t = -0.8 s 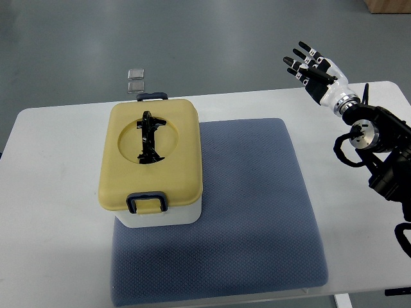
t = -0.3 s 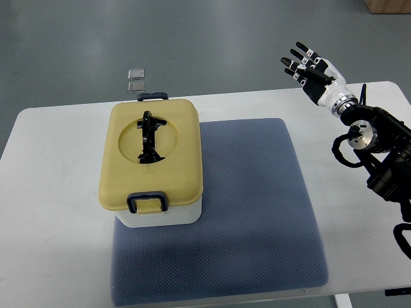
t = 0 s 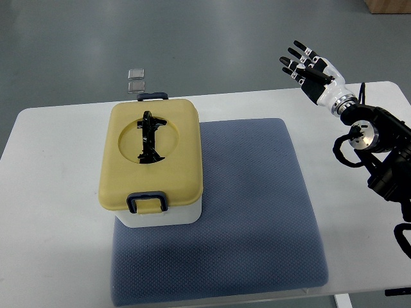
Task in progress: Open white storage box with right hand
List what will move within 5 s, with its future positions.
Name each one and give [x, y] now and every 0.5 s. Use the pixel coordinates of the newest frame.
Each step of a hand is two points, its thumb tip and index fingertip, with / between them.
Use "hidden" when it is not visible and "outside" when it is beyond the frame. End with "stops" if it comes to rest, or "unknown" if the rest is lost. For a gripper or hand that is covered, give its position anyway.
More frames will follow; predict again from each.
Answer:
white and black robot hand: [297, 70]/[295, 42] [293, 71]/[291, 42] [283, 60]/[279, 26] [255, 45]/[239, 10] [230, 48]/[201, 17] [206, 78]/[164, 60] [183, 109]/[128, 103] [173, 126]/[126, 126] [171, 133]/[142, 135] [165, 138]/[142, 142] [162, 141]/[144, 145]

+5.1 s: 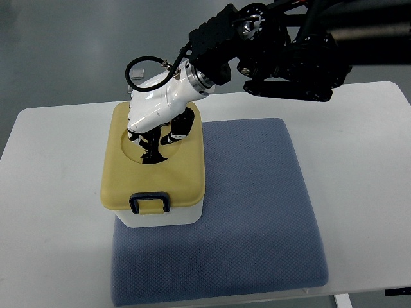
yellow box lid with black handle: [153, 153] [141, 144] [128, 136] [158, 114] [206, 86] [251, 103] [267, 135] [267, 156] [260, 164] [258, 167] [258, 167]
white and black robot hand: [162, 142]/[145, 145] [150, 120]/[131, 125] [138, 98]/[118, 105] [171, 75]/[152, 80] [223, 50]/[204, 53] [268, 70]/[251, 73] [283, 104]/[267, 108] [278, 129]/[260, 133] [271, 146]/[251, 149] [263, 129]/[224, 112] [247, 41]/[238, 27]

